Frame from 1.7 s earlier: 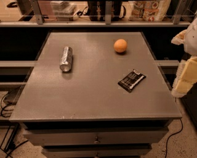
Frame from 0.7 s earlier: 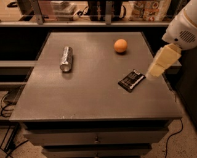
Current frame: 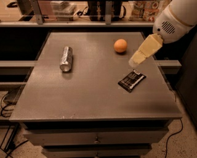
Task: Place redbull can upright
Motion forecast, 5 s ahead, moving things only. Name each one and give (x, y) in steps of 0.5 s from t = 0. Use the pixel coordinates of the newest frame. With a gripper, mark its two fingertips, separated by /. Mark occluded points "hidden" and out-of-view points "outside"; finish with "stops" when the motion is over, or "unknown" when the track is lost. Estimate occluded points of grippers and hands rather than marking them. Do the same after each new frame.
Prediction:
robot gripper with yellow fingers: (131, 64)/(156, 35) (123, 65)/(147, 37) (110, 62)/(135, 36) (95, 56)/(122, 35) (81, 51)/(111, 35) (80, 52)/(111, 37) (73, 52)/(106, 37) (65, 50)/(99, 37) (60, 50)/(95, 39) (56, 50)/(91, 41) (51, 53)/(86, 45)

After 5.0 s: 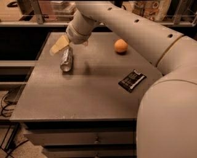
silver and blue Red Bull can: (66, 59) (66, 59) (66, 60) (68, 61) (69, 57) (70, 51) (71, 45) (69, 40) (68, 40) (66, 40) (61, 40)
robot gripper with yellow fingers: (51, 53)/(86, 45) (50, 57)/(80, 49) (56, 60)/(74, 54) (59, 60)/(73, 55) (60, 55)/(71, 50) (60, 47)/(70, 42) (59, 39)/(68, 34) (57, 35)/(64, 29) (55, 35)/(62, 29) (52, 36)/(59, 28) (47, 37)/(53, 26)

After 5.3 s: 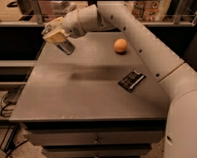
silver and blue Red Bull can: (58, 40) (57, 42) (59, 44) (63, 45) (68, 47) (71, 49) (74, 52) (76, 56) (78, 59) (79, 60) (81, 62)
robot gripper with yellow fingers: (44, 37)/(49, 24) (43, 40)/(46, 26) (45, 42)/(48, 27) (50, 43)/(54, 29) (55, 44)/(59, 30) (59, 45)/(65, 31) (62, 47)/(69, 34) (65, 51)/(72, 39) (66, 53)/(74, 42) (67, 56)/(76, 43) (68, 59)/(79, 44)

